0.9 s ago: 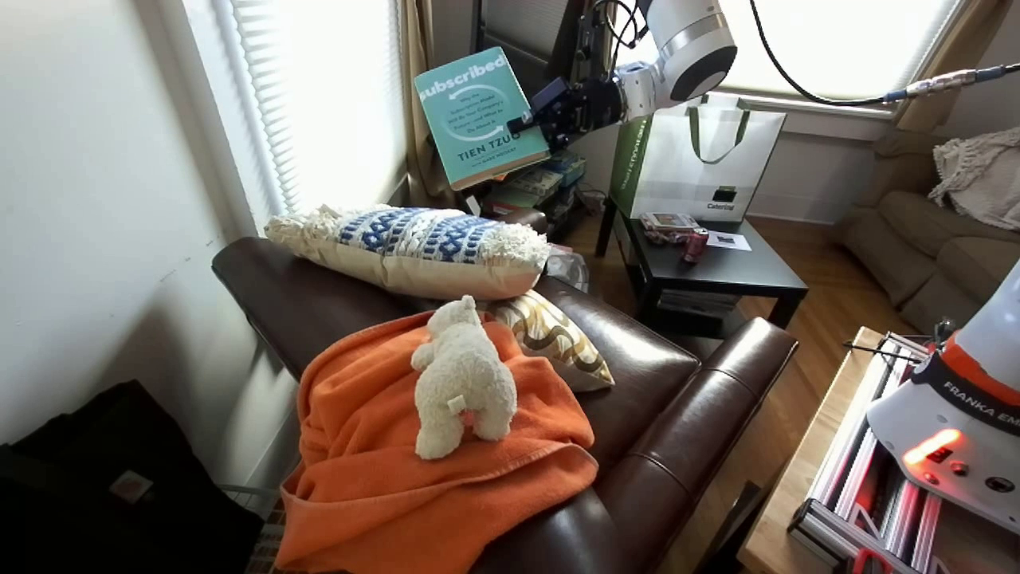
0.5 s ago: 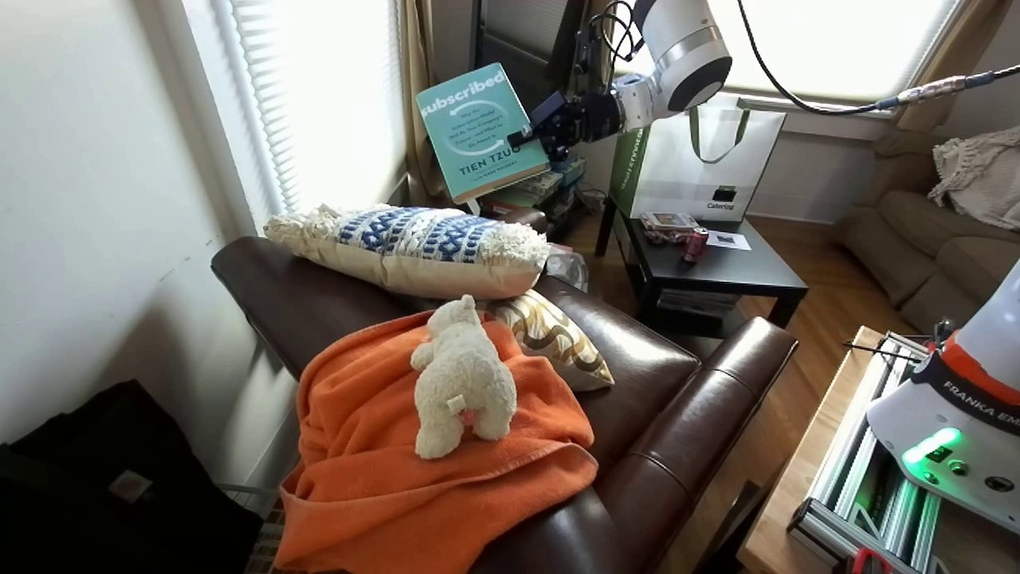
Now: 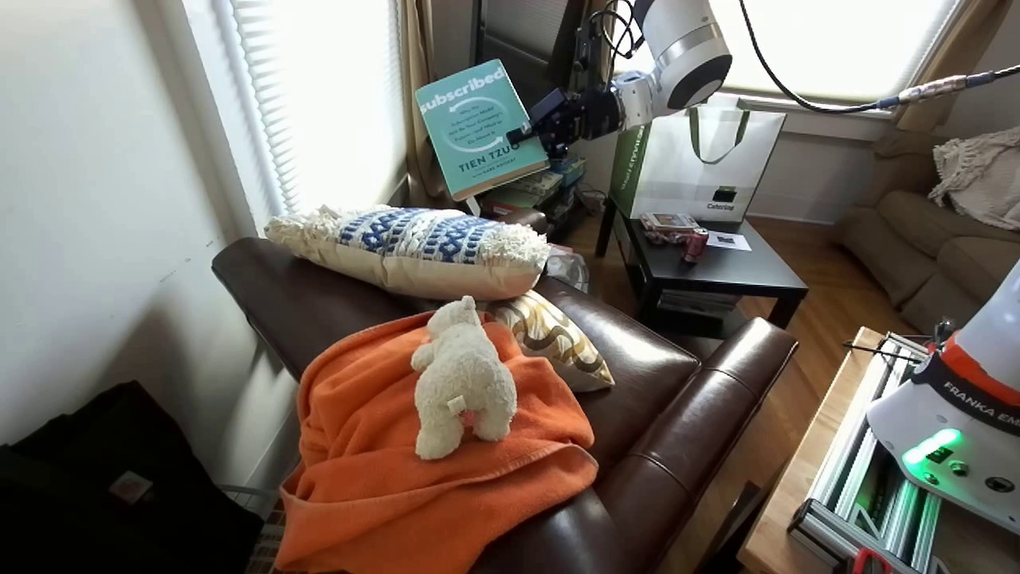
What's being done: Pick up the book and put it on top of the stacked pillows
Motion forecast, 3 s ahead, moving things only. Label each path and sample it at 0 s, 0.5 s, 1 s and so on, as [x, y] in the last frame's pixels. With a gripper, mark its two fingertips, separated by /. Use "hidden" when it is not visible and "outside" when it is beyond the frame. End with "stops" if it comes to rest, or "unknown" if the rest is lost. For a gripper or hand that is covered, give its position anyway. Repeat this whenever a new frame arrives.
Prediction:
teal book: [481, 129] [466, 158] [464, 157] [459, 169] [436, 215] [430, 234] [434, 255]
gripper: [509, 143]/[510, 154] [495, 173]/[496, 183] [493, 169]/[494, 180] [493, 176]/[494, 187] [469, 218]/[470, 230] [458, 201]/[469, 235] [448, 200]/[479, 241]

